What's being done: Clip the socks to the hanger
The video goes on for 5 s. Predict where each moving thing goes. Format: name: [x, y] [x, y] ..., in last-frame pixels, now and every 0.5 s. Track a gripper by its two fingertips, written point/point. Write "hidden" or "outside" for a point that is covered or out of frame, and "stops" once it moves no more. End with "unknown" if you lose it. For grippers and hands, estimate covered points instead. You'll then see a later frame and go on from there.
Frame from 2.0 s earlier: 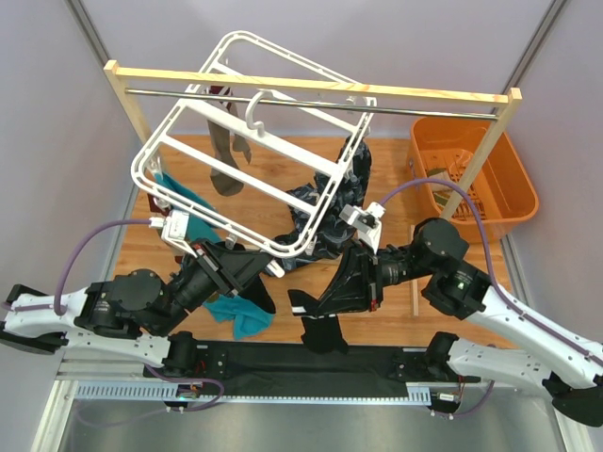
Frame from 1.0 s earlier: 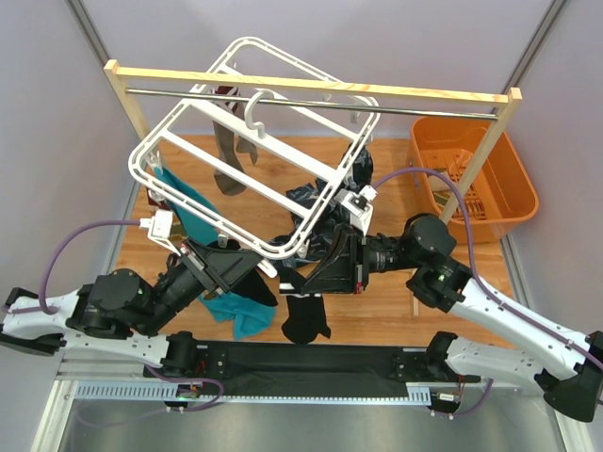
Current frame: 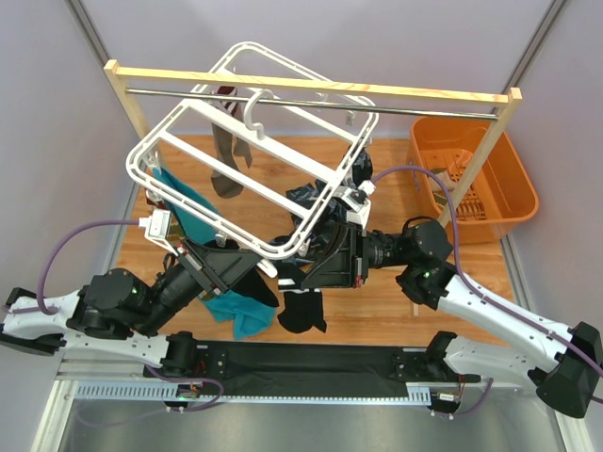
black sock with white stripes: [300, 301] [301, 307] [300, 309] [297, 307] [303, 303] [312, 303] [316, 306] [316, 308] [313, 307] [310, 305] [308, 304]
robot's left gripper: [260, 251]/[262, 251] [260, 251]/[262, 251] [261, 251]/[263, 251] [263, 252]/[265, 252] [262, 252]/[264, 252] [271, 253]/[274, 252] [271, 254]/[275, 253] [273, 254]/[277, 253] stops
robot's right gripper: [300, 281]/[300, 281] [303, 286]/[303, 286] [299, 290]/[299, 290] [295, 290]/[295, 290] [293, 277]/[293, 277] [292, 301]/[292, 301] [299, 279]/[299, 279] [301, 281]/[301, 281] [296, 284]/[296, 284] [292, 284]/[292, 284] [291, 282]/[291, 282]

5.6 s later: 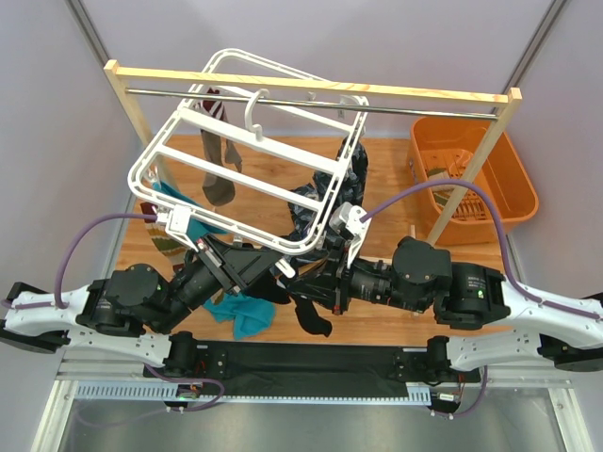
black sock with white stripes: [305, 302] [300, 299] [298, 297] [296, 294] [291, 289] [281, 284] [263, 284] [253, 290] [274, 288] [293, 287] [291, 292]
robot's left gripper: [278, 253]/[281, 252] [274, 256]/[282, 254] [258, 258]/[265, 255] [242, 259]/[250, 256] [241, 262]/[250, 260] [247, 274]/[248, 279] [298, 293]/[301, 299] [267, 265]/[272, 269] [266, 249]/[278, 255] [262, 244]/[276, 249] [271, 251]/[280, 257]
robot's right gripper: [288, 281]/[288, 281] [280, 275]/[281, 275] [276, 286]/[294, 262] [343, 246]/[368, 236] [323, 241]/[341, 219] [308, 241]/[311, 236] [279, 259]/[281, 256] [269, 255]/[277, 246] [277, 264]/[290, 247] [299, 250]/[306, 239] [309, 241]/[311, 238]

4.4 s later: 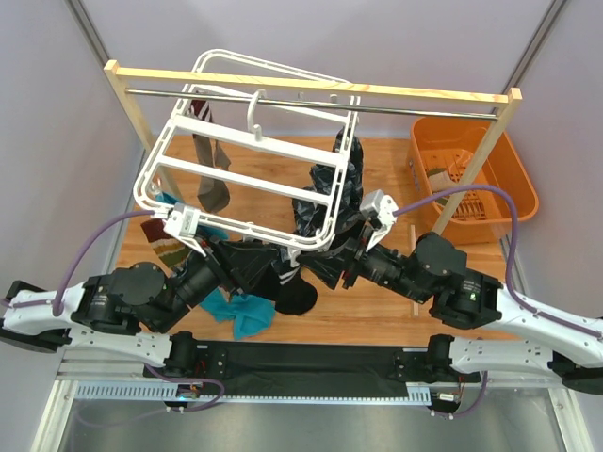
black sock with white stripes: [293, 286] [292, 291] [291, 295] [300, 291] [302, 282] [296, 290] [296, 296] [281, 283] [259, 271] [235, 265] [241, 269]
white plastic clip hanger: [252, 148] [251, 146] [251, 146] [259, 150] [261, 153] [267, 152] [270, 150] [263, 141] [259, 134] stops
robot's left gripper: [262, 244]/[276, 250] [270, 249]/[280, 256] [274, 264]/[276, 271] [295, 272]/[298, 274] [290, 260]/[299, 264] [297, 260]/[305, 264] [302, 255]/[309, 258] [304, 249]/[315, 252] [266, 235]/[275, 235] stops
robot's right gripper: [296, 254]/[304, 241] [308, 241]/[310, 238] [290, 252]/[293, 249] [285, 270]/[288, 266] [294, 268]/[297, 265] [294, 268]/[297, 264] [300, 266]/[303, 262] [309, 271]/[317, 258] [323, 245]/[355, 229] [329, 173]/[360, 179] [323, 154]/[345, 162]

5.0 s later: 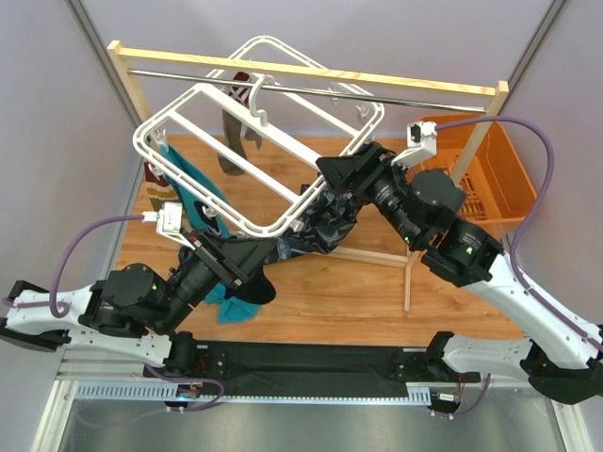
black sock with white stripes: [241, 269] [232, 263] [231, 258] [218, 260] [223, 255] [225, 257] [219, 249] [216, 244] [218, 246] [220, 249] [224, 253]
white plastic clip hanger: [260, 134] [265, 131] [276, 130] [278, 131] [274, 132] [271, 134] stops
robot's left gripper: [265, 237]/[274, 237] [258, 240]/[266, 239] [260, 245]/[265, 246] [249, 249]/[257, 258] [249, 232]/[268, 245] [223, 219]/[242, 225] [224, 218]/[243, 224] [229, 221]/[247, 227] [230, 222]/[248, 228] [232, 224]/[248, 230] [241, 232]/[249, 238]
robot's right gripper: [321, 153]/[343, 161] [332, 152]/[336, 154] [325, 163]/[327, 165] [325, 172]/[326, 175] [324, 172]/[324, 176] [309, 184]/[318, 195] [287, 250]/[307, 231] [260, 262]/[277, 230] [251, 243]/[268, 218] [258, 229]/[260, 226] [255, 228]/[257, 225]

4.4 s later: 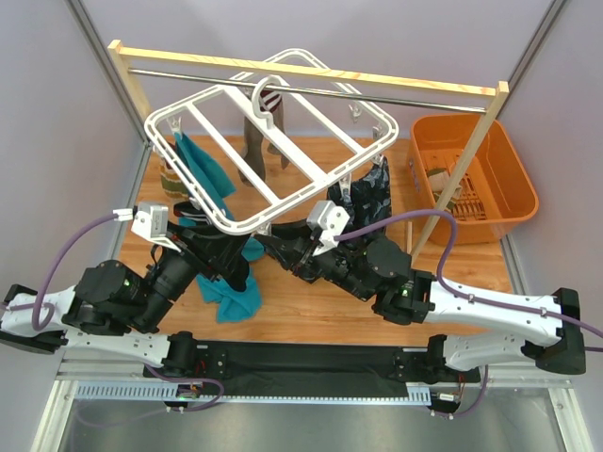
black sock with white stripes: [220, 248] [223, 252] [227, 256] [237, 266] [235, 263] [235, 265] [236, 267] [233, 261] [232, 263] [235, 265] [224, 254]
robot's left gripper: [231, 223]/[249, 229] [238, 230]/[246, 236] [248, 237]/[252, 240] [260, 240]/[266, 243] [257, 246]/[272, 250] [259, 242]/[272, 238] [266, 239]/[275, 236] [266, 238]/[275, 235] [265, 238]/[273, 235] [263, 238]/[270, 234] [257, 237]/[262, 234]
robot's right gripper: [256, 231]/[261, 224] [260, 228]/[262, 225] [252, 251]/[254, 248] [263, 252]/[265, 249] [265, 251]/[267, 248] [265, 252]/[267, 250] [265, 253]/[267, 250] [258, 271]/[276, 248] [314, 255]/[342, 232] [292, 271]/[315, 244] [264, 262]/[280, 237]

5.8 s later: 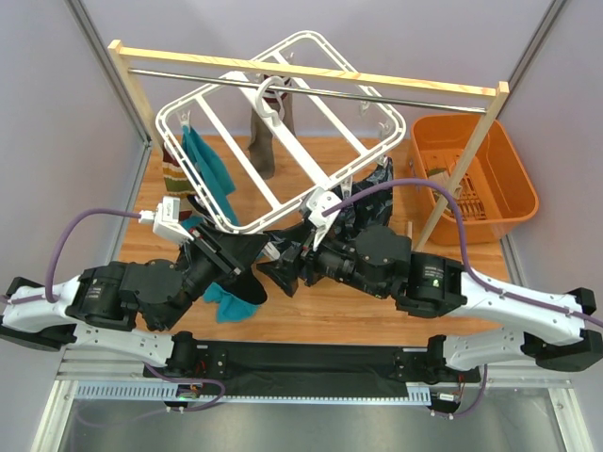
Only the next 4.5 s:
beige and olive striped sock: [445, 189] [445, 189] [445, 189] [445, 189] [445, 190] [445, 191] [450, 178] [457, 164] stops
robot's left gripper: [261, 239]/[267, 235] [257, 240]/[262, 237] [253, 239]/[257, 236] [238, 238]/[241, 236] [235, 239]/[238, 237] [238, 241]/[242, 239] [242, 243]/[246, 240] stops
robot's right gripper: [257, 261]/[280, 232] [368, 253]/[388, 241] [433, 234]/[452, 243] [481, 209]/[505, 233] [458, 132]/[487, 150] [440, 171]/[462, 186] [459, 173]/[459, 173] [480, 127]/[480, 127] [463, 140]/[472, 156] [483, 137]/[488, 162]

